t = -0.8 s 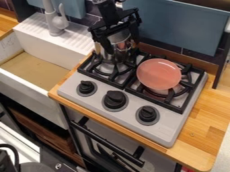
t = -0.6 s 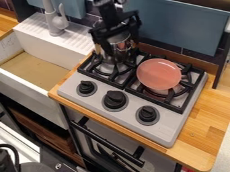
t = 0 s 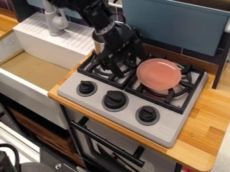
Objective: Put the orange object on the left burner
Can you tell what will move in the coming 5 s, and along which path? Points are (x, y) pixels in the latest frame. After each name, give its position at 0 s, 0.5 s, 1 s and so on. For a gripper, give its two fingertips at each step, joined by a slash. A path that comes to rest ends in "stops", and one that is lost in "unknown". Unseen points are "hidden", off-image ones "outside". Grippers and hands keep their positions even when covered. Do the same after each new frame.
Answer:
orange-pink plate: (159, 74) (159, 74) (159, 74) (159, 74) (159, 74) (164, 72) (163, 75) (152, 85) (150, 92) (151, 91) (152, 88)
black robot gripper: (122, 77)/(145, 60) (136, 88)/(157, 71) (142, 93)/(161, 73) (146, 93)/(164, 73) (150, 93)/(167, 73) (154, 88)/(162, 77) (151, 89)/(155, 84) (138, 100)/(142, 96) (133, 108)/(137, 104) (135, 106)/(139, 101) (134, 107)/(143, 98)

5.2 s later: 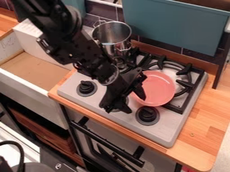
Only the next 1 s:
black robot gripper: (130, 112)/(144, 99) (120, 103)/(140, 85) (110, 82)/(135, 70)

